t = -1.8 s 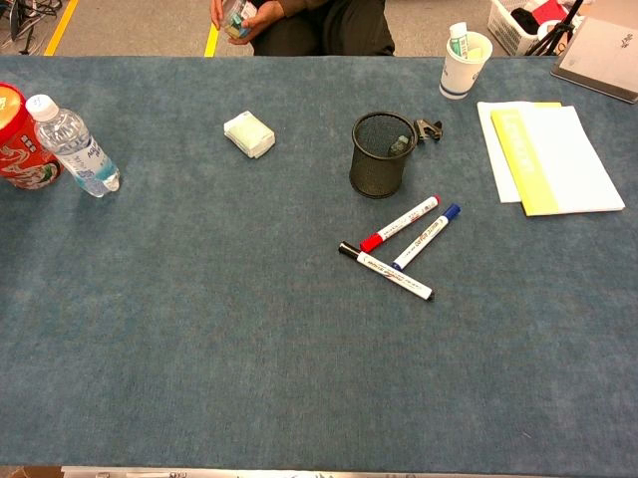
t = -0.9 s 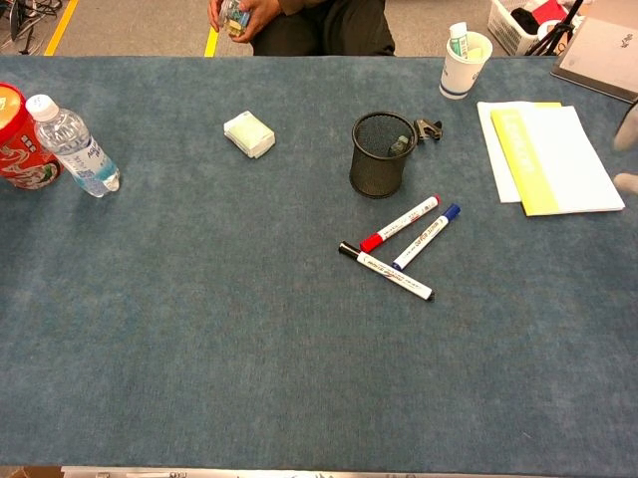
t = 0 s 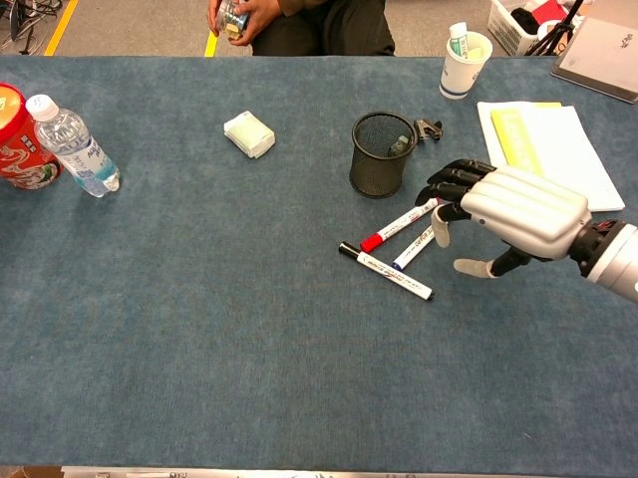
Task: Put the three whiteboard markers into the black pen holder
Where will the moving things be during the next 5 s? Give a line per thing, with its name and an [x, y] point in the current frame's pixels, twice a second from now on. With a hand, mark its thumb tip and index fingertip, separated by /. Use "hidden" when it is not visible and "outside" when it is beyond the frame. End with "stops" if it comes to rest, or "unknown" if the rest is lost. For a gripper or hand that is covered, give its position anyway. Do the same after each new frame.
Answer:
blue-capped whiteboard marker: [427, 237] [427, 237] [427, 237] [428, 236] [430, 235] [428, 223] [413, 132] [388, 131] [374, 137] [374, 149] [374, 149]
white five-fingered robot hand: [455, 265]/[444, 245] [427, 269]/[411, 250] [410, 266]/[396, 250] [409, 265]/[397, 253] [410, 264]/[399, 255] [407, 249]/[398, 237] [398, 130]/[393, 111] [373, 124]/[370, 106] [369, 122]/[362, 72] [382, 171]/[358, 114] [386, 224]/[367, 206]

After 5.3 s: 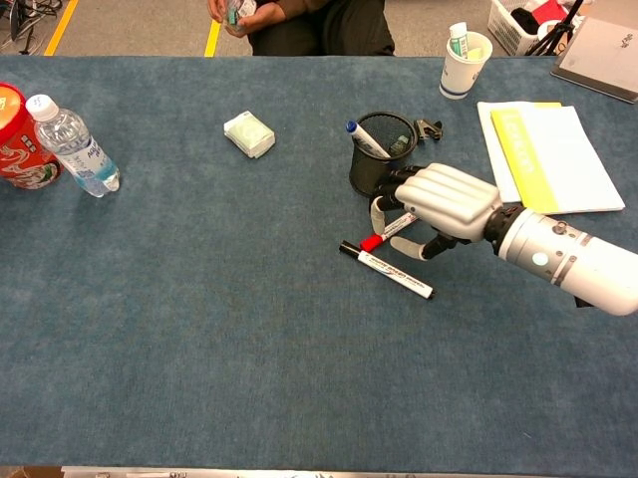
red-capped whiteboard marker: [400, 223] [400, 223] [401, 224] [403, 225] [396, 216] [370, 154] [383, 107] [387, 124] [371, 145] stops
white five-fingered robot hand: [392, 241]/[380, 233] [386, 243]/[373, 233] [384, 246]/[373, 236] [385, 247]/[375, 238] [381, 232]/[372, 220] [366, 149]/[360, 130] [382, 94]/[377, 74] [387, 110]/[377, 75] [380, 133]/[349, 48] [410, 255]/[372, 210] [404, 277]/[367, 242]
human hand on the left: [223, 11]/[221, 22] [217, 9]/[217, 22] [212, 12]/[210, 22] [214, 14]/[208, 20] [218, 13]/[214, 27] [215, 11]/[217, 26] [214, 11]/[219, 26] stops
human hand on the right: [240, 22]/[226, 29] [244, 10]/[225, 34] [247, 11]/[225, 41] [245, 23]/[225, 39] [241, 19]/[227, 40] [243, 8]/[231, 36] [249, 8]/[232, 33] [247, 6]/[233, 37] [241, 8]/[233, 40] [253, 6]/[233, 36] [243, 18]/[234, 46]

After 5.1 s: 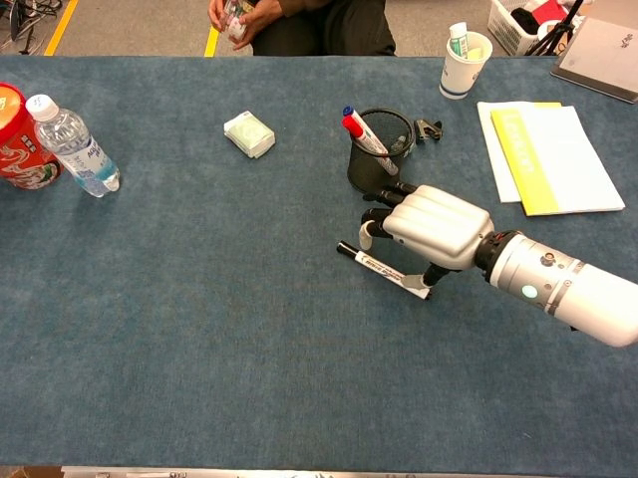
black-capped whiteboard marker: [385, 271] [381, 273] [383, 266] [385, 267] [389, 268] [401, 256] [404, 247] stops
white five-fingered robot hand: [403, 281]/[366, 248] [394, 290]/[363, 256] [402, 275]/[380, 251] [401, 280]/[374, 248] [404, 284]/[369, 243] [415, 268]/[381, 224] [399, 265]/[368, 226] [387, 251]/[367, 229] [383, 248]/[368, 235] [381, 254]/[366, 240] [379, 254]/[365, 244]
human hand on the right: [241, 20]/[234, 48] [240, 15]/[232, 41] [240, 24]/[231, 33] [241, 22]/[232, 33] [245, 18]/[233, 37] [254, 7]/[235, 32] [248, 1]/[238, 2] [246, 1]/[235, 3] [252, 1]/[242, 7] [255, 2]/[245, 3] [261, 2]/[251, 4]

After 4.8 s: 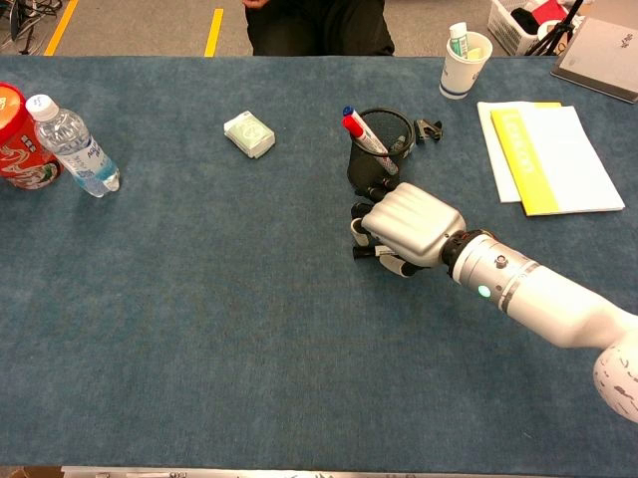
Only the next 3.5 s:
black-capped whiteboard marker: [403, 250] [401, 244] [393, 230] [358, 186] [384, 110] [388, 123] [371, 150] [371, 150]
clear plastic jar of clips: hidden hidden [264, 1] [269, 4] [295, 17] [313, 26] stops
white five-fingered robot hand: [380, 258]/[364, 244] [377, 248]/[366, 243] [375, 248]/[364, 240] [350, 194]/[338, 180] [378, 105]/[371, 82] [388, 107]/[383, 65] [423, 129]/[416, 54] [532, 146]/[527, 58]
human hand on the left: outside outside [252, 1]/[247, 6] [258, 7]/[261, 19] [282, 13]/[283, 34] [306, 13]/[301, 43] stops
human hand on the right: [254, 2]/[244, 4] [270, 2]/[260, 4] [268, 9]/[257, 23] [276, 11]/[271, 21] [311, 18]/[286, 42] [330, 23]/[303, 54] [333, 24]/[305, 55] [334, 25]/[307, 55]

